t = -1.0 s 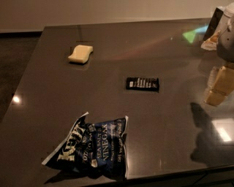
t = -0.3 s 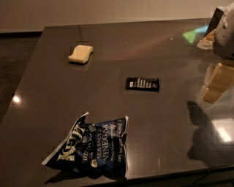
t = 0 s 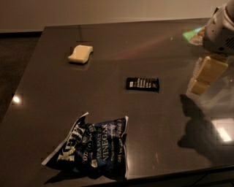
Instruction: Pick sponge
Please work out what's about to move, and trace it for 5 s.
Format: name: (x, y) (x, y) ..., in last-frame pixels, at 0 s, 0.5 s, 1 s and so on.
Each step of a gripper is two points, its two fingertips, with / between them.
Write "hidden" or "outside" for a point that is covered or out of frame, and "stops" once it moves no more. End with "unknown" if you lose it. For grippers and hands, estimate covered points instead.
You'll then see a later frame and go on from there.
robot gripper: (191, 97)/(195, 75) (166, 83)/(170, 65) (145, 74)/(149, 57) (125, 69)/(129, 53) (107, 69)/(111, 54) (91, 70)/(95, 55) (80, 69)/(85, 55) (73, 69)/(80, 55) (70, 67)/(80, 54) (71, 65)/(81, 54) (74, 64)/(80, 56)

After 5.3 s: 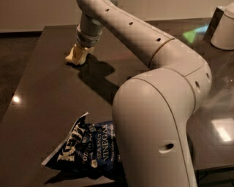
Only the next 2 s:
yellow sponge: (78, 56) (80, 53) (82, 47) (80, 37) (78, 27)
robot gripper: (76, 64)/(79, 57) (79, 60)/(81, 54) (82, 52)/(84, 47) (82, 44)/(83, 39) (82, 36)/(83, 30)

